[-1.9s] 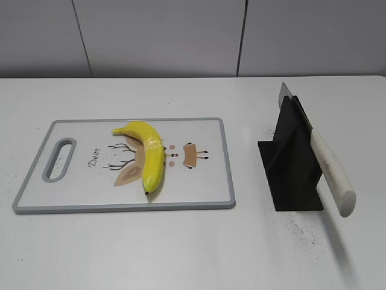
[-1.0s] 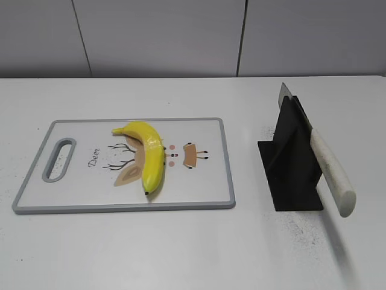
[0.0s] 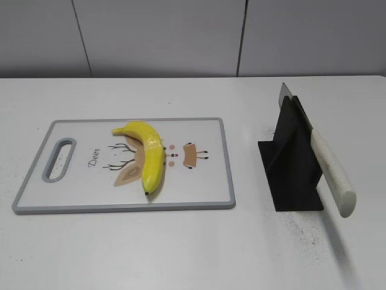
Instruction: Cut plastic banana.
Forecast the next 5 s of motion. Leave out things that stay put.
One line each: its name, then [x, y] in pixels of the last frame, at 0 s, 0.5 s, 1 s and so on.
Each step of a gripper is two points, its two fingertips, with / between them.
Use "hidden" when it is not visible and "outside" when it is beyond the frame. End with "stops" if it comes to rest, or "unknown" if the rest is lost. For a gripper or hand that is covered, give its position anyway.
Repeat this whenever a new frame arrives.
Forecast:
white-handled knife: [316, 147] [316, 147] [316, 147] [316, 147] [317, 146] [327, 122] [325, 80] [312, 29] [262, 49] [195, 82] [170, 90]
robot's left gripper: outside outside outside outside outside outside outside outside outside [32, 23]/[39, 65] [85, 69]/[81, 104]
robot's right gripper: outside outside [335, 152]/[382, 149] [307, 173]/[339, 172] [313, 176]/[326, 176] [324, 147]/[337, 148] [336, 90]/[349, 91] [332, 30]/[344, 27] [290, 52]/[295, 43] [236, 79]/[236, 71] [212, 80]/[212, 72]

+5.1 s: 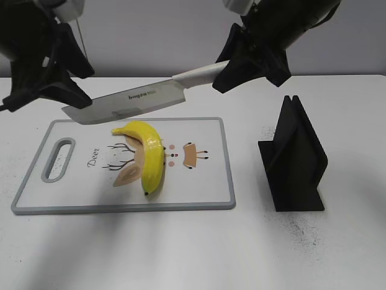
white-handled knife: [164, 92] [159, 87] [160, 90] [164, 104] [164, 98] [165, 92] [164, 82] [174, 78] [191, 67] [211, 32] [244, 19]
robot's left gripper: [93, 76]/[88, 111] [94, 100]/[93, 105] [97, 99]/[97, 99] [108, 109]/[108, 110] [121, 151]/[121, 151] [116, 131]/[116, 132] [103, 95]/[103, 96] [110, 71]/[112, 105] [95, 24]/[110, 59] outside outside
robot's right gripper: [212, 84]/[211, 76] [207, 80]/[206, 72] [211, 87]/[211, 80] [221, 112]/[222, 105] [221, 153]/[222, 147] [221, 129]/[221, 123] [220, 87]/[220, 80] [227, 86]/[227, 79] [231, 83]/[232, 77] [232, 51]/[239, 48] [253, 43]/[262, 43]

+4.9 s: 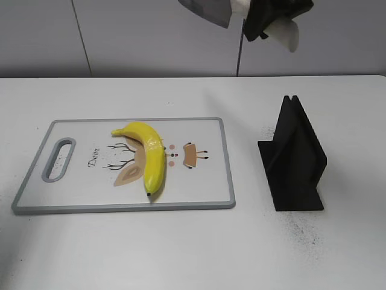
white-handled knife: [233, 10] [280, 46] [305, 69] [326, 90] [340, 109] [331, 120] [323, 132] [316, 135] [312, 140] stops
robot's right gripper: [244, 34]/[253, 33] [287, 71]/[298, 70] [335, 102]/[348, 102] [347, 136]/[361, 137] [338, 133]/[351, 135] [329, 145]/[342, 146] [322, 156]/[334, 157] [305, 154]/[334, 156] [309, 117]/[353, 118] outside outside

